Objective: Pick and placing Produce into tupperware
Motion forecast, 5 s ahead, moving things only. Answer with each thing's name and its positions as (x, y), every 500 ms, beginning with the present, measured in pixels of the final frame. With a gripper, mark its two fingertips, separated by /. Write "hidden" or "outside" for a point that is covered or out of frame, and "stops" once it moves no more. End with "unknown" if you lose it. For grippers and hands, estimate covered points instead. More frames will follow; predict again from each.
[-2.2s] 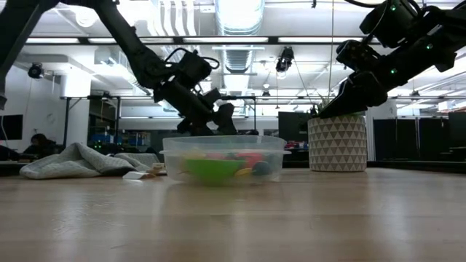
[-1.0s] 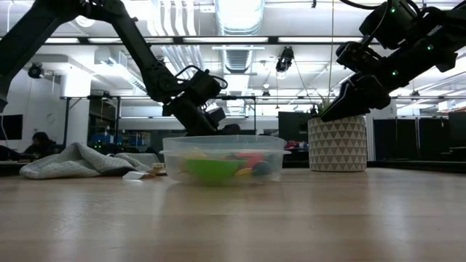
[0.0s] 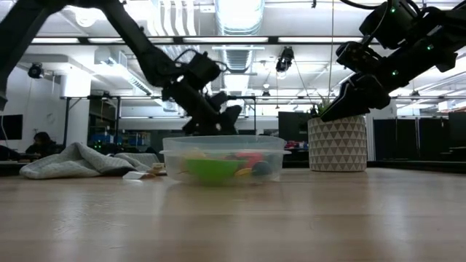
green toy vegetable with orange tip: hidden (231, 113) (228, 78) (221, 86) (226, 123) (233, 137) (238, 145) (243, 152) stops
robot's left gripper: (225, 139)/(234, 138) (234, 101)/(241, 97) (227, 85)/(233, 77) (222, 92)/(227, 81) (230, 130)/(237, 116) (224, 141)/(235, 123) (236, 114)/(245, 84) (246, 25)/(249, 11) outside outside (190, 11)/(193, 1)
robot's right gripper: (321, 120)/(320, 118) (320, 119)/(320, 117) (318, 115)/(318, 114) (317, 115)/(318, 115) (318, 116)/(319, 115) (318, 116)/(319, 116) (318, 116)/(319, 116) (308, 68)/(304, 76) (358, 20)/(345, 34) (399, 13)/(377, 30) (410, 28)/(386, 44)

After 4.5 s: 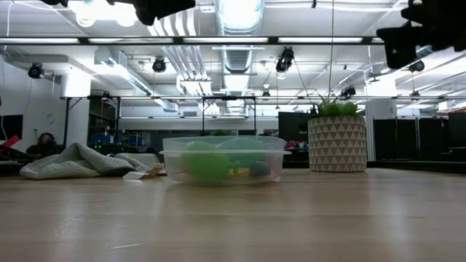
robot's left gripper: outside (190, 11)/(193, 1) (190, 16)/(192, 6) (190, 13)/(189, 11) (145, 18)/(145, 18) (122, 43)/(122, 43) (114, 63)/(114, 63) (110, 69)/(110, 69) stops
robot's right gripper: (399, 13)/(377, 30) (410, 28)/(386, 44) (382, 56)/(381, 57) (379, 59)/(379, 59) (379, 59)/(379, 59) (379, 59)/(379, 59) (379, 59)/(379, 59) (379, 55)/(379, 55) stops

